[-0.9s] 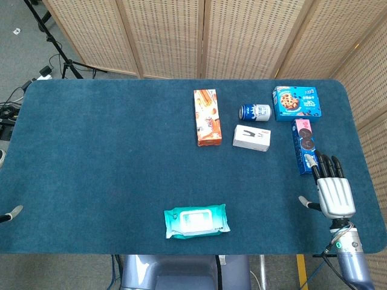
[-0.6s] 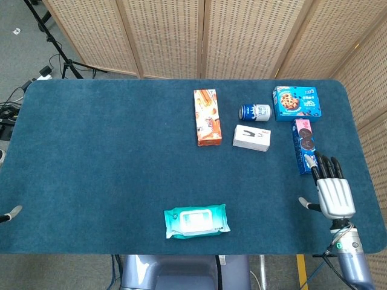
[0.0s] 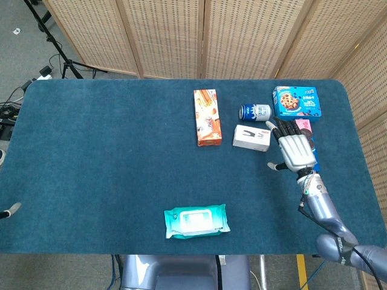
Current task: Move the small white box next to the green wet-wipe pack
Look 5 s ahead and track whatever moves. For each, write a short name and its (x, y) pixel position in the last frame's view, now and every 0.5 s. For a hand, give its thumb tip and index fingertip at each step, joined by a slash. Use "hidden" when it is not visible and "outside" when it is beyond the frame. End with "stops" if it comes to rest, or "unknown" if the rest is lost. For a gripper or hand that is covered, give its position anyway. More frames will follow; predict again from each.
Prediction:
small white box: (252, 138) (251, 139) (251, 140) (247, 143) (261, 179) (264, 207) (261, 192) (261, 193) (261, 193) (256, 195) (259, 198)
left robot hand: (20, 204)/(2, 151) (21, 200)/(2, 151) (21, 199)/(2, 151) (22, 201)/(2, 151) (25, 204)/(6, 159) stops
right robot hand: (268, 164)/(267, 122) (261, 153)/(258, 119) (256, 149)/(255, 127) (255, 154)/(251, 130) (268, 188)/(262, 166) (268, 213)/(261, 193) (268, 199)/(253, 164) (264, 202)/(250, 163) (262, 203)/(252, 173) (260, 205)/(253, 182) (260, 203)/(252, 181)

